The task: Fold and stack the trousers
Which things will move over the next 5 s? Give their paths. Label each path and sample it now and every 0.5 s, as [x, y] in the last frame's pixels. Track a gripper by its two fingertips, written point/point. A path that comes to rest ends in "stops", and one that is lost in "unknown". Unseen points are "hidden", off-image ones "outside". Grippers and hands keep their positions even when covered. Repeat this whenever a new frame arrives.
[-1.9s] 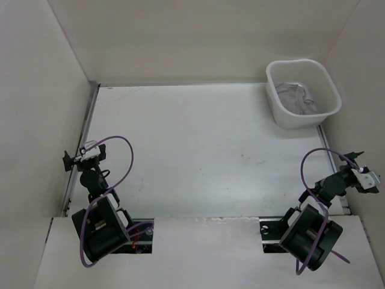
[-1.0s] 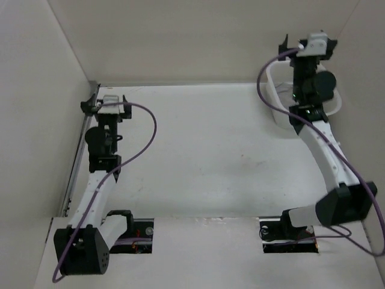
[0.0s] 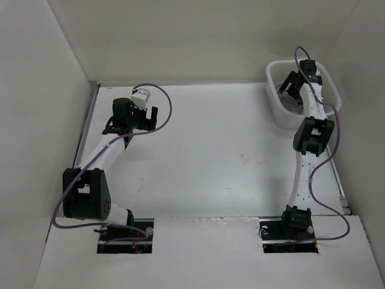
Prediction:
grey trousers: [296, 99] [296, 99] [297, 89] [265, 55] [177, 90] [175, 141] [174, 158] [174, 152] [184, 139] [187, 137] [188, 137]
robot's left gripper: [137, 115]/[157, 121] [135, 110]/[155, 117] [132, 108]/[153, 115] [104, 110]/[130, 113] [89, 113]/[115, 111] [109, 122]/[131, 131] [149, 168]/[157, 186] [144, 164]/[145, 166] [119, 117]/[132, 125] [103, 140]/[118, 146] [104, 141]/[116, 146]
robot's right gripper: [283, 94]/[297, 103] [290, 103]/[290, 103] [313, 52]/[313, 52] outside outside [232, 125]/[250, 125] [213, 107]/[230, 110] [231, 127]/[231, 127] [243, 136]/[257, 141] [219, 110]/[234, 113] [224, 127]/[227, 127]

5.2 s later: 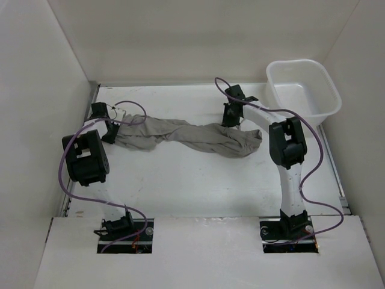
grey trousers: [188, 137] [178, 115] [179, 117] [182, 139] [188, 143] [188, 143] [190, 144] stops
robot's left gripper: [109, 141]/[111, 142] [87, 104]/[88, 104] [92, 128]/[93, 129] [113, 167]/[118, 173] [82, 155]/[95, 162] [89, 137]/[98, 142] [99, 148]/[100, 149] [88, 123]/[96, 126] [77, 153]/[89, 154] [88, 163]/[91, 163] [79, 173]/[82, 173]
robot's right gripper: [225, 127]/[225, 127] [250, 62]/[250, 62] [263, 113]/[263, 113] [277, 134]/[277, 134] [295, 139]/[295, 139] [295, 136]/[295, 136] [301, 135]/[301, 135] [299, 145]/[310, 155] [261, 139]/[277, 144] [260, 152]/[272, 161] [266, 168]/[276, 178]

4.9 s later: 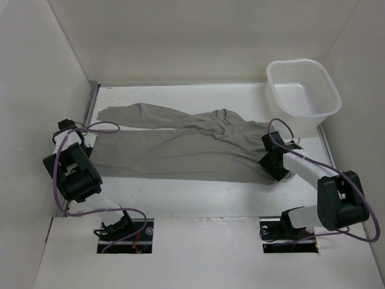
grey trousers: [190, 147] [190, 147] [190, 147] [189, 147] [186, 148] [185, 148] [184, 148] [184, 146] [184, 146] [183, 144] [183, 142]
robot's left gripper: [80, 172]/[82, 173] [67, 115]/[80, 119] [116, 105]/[127, 108] [116, 116]/[117, 117] [91, 121]/[93, 122] [99, 116]/[100, 116] [96, 110]/[97, 111] [104, 102]/[105, 103] [104, 102]/[106, 102] [94, 103]/[96, 103] [89, 87]/[90, 88]
robot's right gripper: [265, 167]/[275, 177] [256, 132]/[271, 140] [244, 119]/[259, 124] [257, 116]/[273, 122] [253, 120]/[269, 125] [249, 123]/[265, 127] [256, 119]/[256, 119] [248, 113]/[262, 118] [245, 119]/[256, 127] [249, 123]/[249, 123] [269, 103]/[269, 103]

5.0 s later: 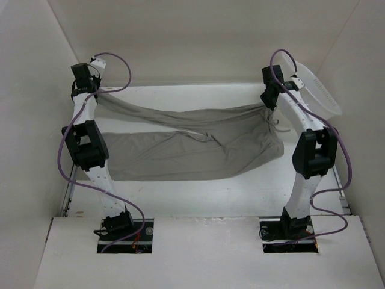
robot's left gripper: [89, 87]/[90, 88] [91, 94]/[93, 94] [93, 99]/[94, 99] [94, 99]/[96, 99] [94, 99]/[96, 100] [86, 100]/[88, 101] [86, 99]/[88, 100] [86, 99]/[88, 100] [88, 99]/[89, 100] stops
robot's right gripper: [269, 103]/[269, 103] [266, 112]/[266, 112] [250, 114]/[250, 114] [242, 111]/[242, 111] [238, 109]/[238, 109] [243, 102]/[253, 111] [237, 107]/[246, 116] [240, 91]/[249, 100] [251, 122]/[262, 131] [262, 141]/[272, 149] [274, 161]/[274, 161]

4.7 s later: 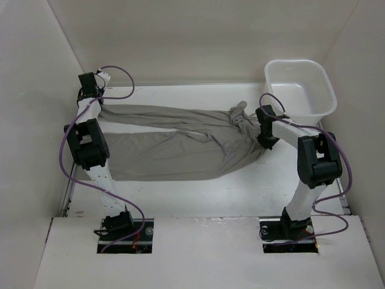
grey trousers: [178, 144] [180, 145] [182, 146] [182, 146] [182, 146] [182, 145] [182, 144] [182, 153] stops
robot's left gripper: [88, 99]/[90, 100] [90, 103]/[92, 104] [91, 105]/[93, 105] [91, 104]/[93, 105] [91, 104]/[93, 105] [89, 105]/[90, 106] [70, 92]/[72, 93] [82, 126]/[84, 127] [94, 145]/[97, 147] [90, 145]/[98, 147] [93, 149]/[101, 150]
robot's right gripper: [266, 147]/[266, 147] [277, 163]/[283, 170] [245, 106]/[257, 112] [249, 112]/[262, 120] [249, 112]/[260, 121] [252, 116]/[252, 116] [264, 111]/[264, 111] [271, 134]/[271, 134] [275, 132]/[275, 132] stops

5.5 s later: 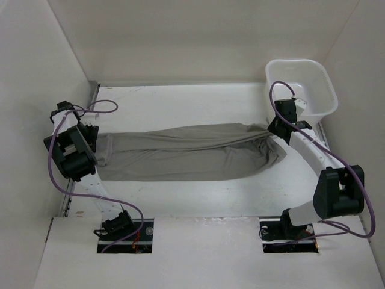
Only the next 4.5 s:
grey trousers: [182, 154] [182, 154] [182, 154] [183, 143] [188, 150] [190, 155] [190, 157] stops
robot's left gripper: [88, 150]/[96, 151] [90, 153]/[93, 154] [83, 140]/[84, 141] [66, 92]/[67, 92] [70, 120]/[72, 120] [67, 139]/[68, 139] [69, 156]/[71, 156] [73, 162]/[75, 163] [73, 162]/[75, 163] [70, 164]/[75, 166]
robot's right gripper: [275, 128]/[275, 128] [276, 129]/[276, 129] [276, 129]/[276, 129] [292, 112]/[292, 112] [299, 130]/[299, 130] [301, 140]/[301, 140] [299, 160]/[299, 160] [293, 162]/[304, 175] [288, 170]/[301, 182] [296, 170]/[296, 170]

